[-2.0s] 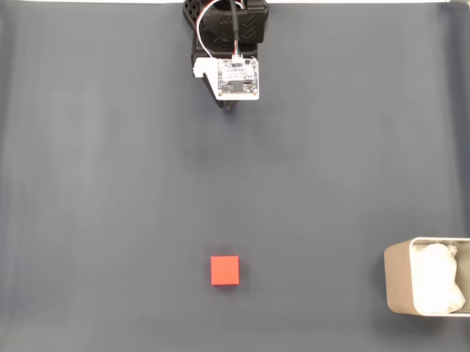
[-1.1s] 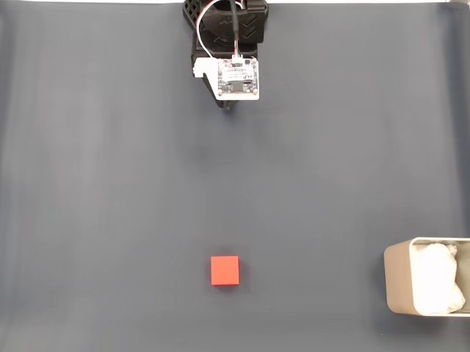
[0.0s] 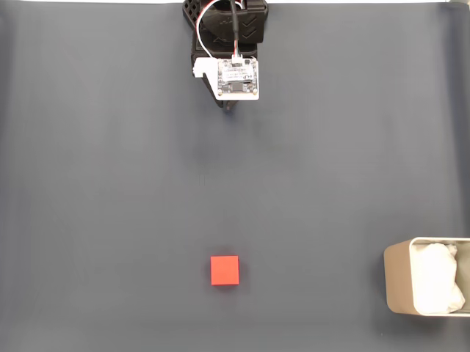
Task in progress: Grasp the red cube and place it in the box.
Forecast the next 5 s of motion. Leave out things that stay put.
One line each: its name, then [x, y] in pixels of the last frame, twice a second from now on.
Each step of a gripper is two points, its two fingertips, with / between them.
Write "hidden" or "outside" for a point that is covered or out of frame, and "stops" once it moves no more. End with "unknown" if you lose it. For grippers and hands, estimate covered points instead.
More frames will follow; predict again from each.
black robot gripper: [222, 107]/[228, 109] [222, 113]/[229, 115] [223, 120]/[230, 122] [227, 135]/[236, 137] [228, 147]/[238, 149] [225, 156]/[236, 159] [221, 175]/[241, 179] [214, 202]/[251, 206] [211, 226]/[262, 228] [209, 250]/[273, 251] [207, 260]/[274, 260]

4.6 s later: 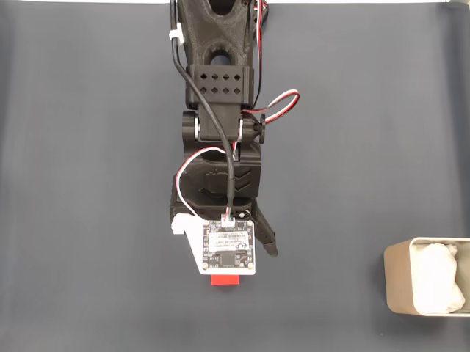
red cube: [225, 270] hidden hidden hidden hidden hidden hidden hidden hidden hidden [282, 257]
black robot gripper: [209, 254]/[275, 255] [207, 261]/[274, 262] [206, 267]/[273, 267] [207, 269]/[274, 269] [209, 270]/[276, 270] [212, 269]/[279, 269] [213, 267]/[273, 267] [215, 267]/[254, 269] [216, 267]/[244, 269] [228, 265]/[259, 265] [263, 260]/[299, 254]

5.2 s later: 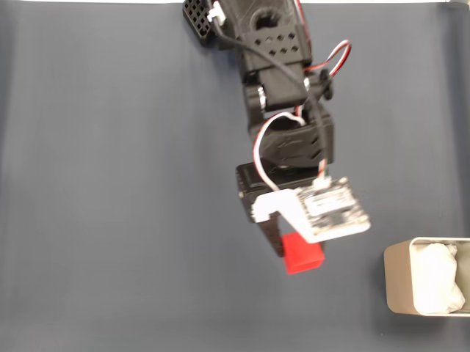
red cube: [303, 252] [370, 245] [409, 253] [442, 261] [457, 268] [457, 268] [463, 269] [463, 269] [462, 269] [426, 271] [426, 271]
black robot gripper: [282, 256]/[320, 247] [347, 254]/[387, 235] [387, 264]/[425, 240] [422, 274]/[456, 246] [438, 280]/[469, 253] [441, 282]/[469, 254] [446, 282]/[469, 254] [446, 283]/[469, 255] [446, 283]/[469, 254] [447, 284]/[469, 235] [449, 285]/[469, 242]

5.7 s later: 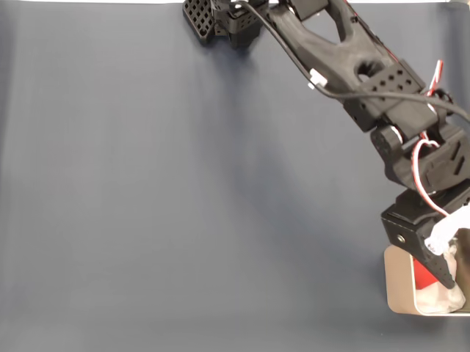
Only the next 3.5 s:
black robot gripper: [452, 287]/[469, 252] [325, 275]/[336, 273] [227, 167]/[237, 168] [225, 144]/[234, 145] [223, 128]/[231, 130] [222, 113]/[229, 115] [221, 107]/[228, 109] [221, 107]/[228, 109]

